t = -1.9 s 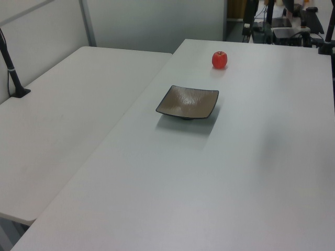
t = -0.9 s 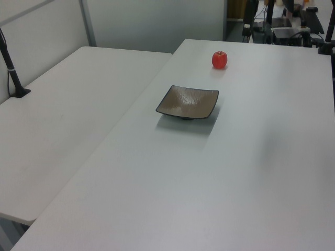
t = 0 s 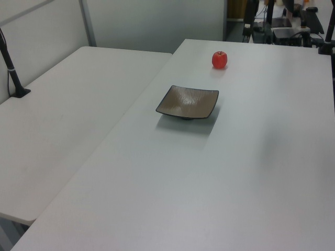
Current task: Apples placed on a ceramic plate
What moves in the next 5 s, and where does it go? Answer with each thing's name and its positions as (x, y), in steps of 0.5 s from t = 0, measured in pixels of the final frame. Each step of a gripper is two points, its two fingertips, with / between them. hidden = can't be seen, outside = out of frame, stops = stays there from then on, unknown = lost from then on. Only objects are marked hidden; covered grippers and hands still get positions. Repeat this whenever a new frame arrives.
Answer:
red apple: (219, 60) (219, 60) (219, 60) (219, 60) (219, 60) (219, 60) (219, 60) (219, 60) (218, 60) (217, 53) (215, 33)
gripper: (249, 29)/(246, 35) (248, 24)/(247, 31) (240, 10)/(236, 18) (231, 10)/(224, 18) (225, 23)/(216, 31) (223, 37)/(213, 45) (223, 46)/(213, 54) (223, 54)/(213, 63) (223, 58)/(214, 67) (221, 55)/(214, 62) (217, 32)/(209, 38)

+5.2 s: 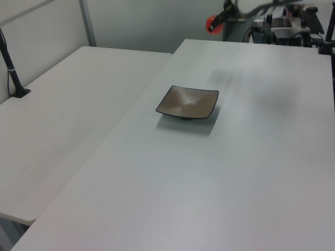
red apple: (214, 25) (215, 21) (210, 45) (199, 71) (190, 91) (187, 101) stops
gripper: (218, 25)/(210, 30) (217, 23)/(212, 28) (213, 45)/(210, 50) (201, 72)/(198, 79) (190, 91)/(187, 99) (188, 99)/(185, 108) (189, 96)/(185, 107) (186, 69)/(181, 79) (207, 37)/(201, 43) (244, 25)/(234, 29) (270, 29)/(262, 36)

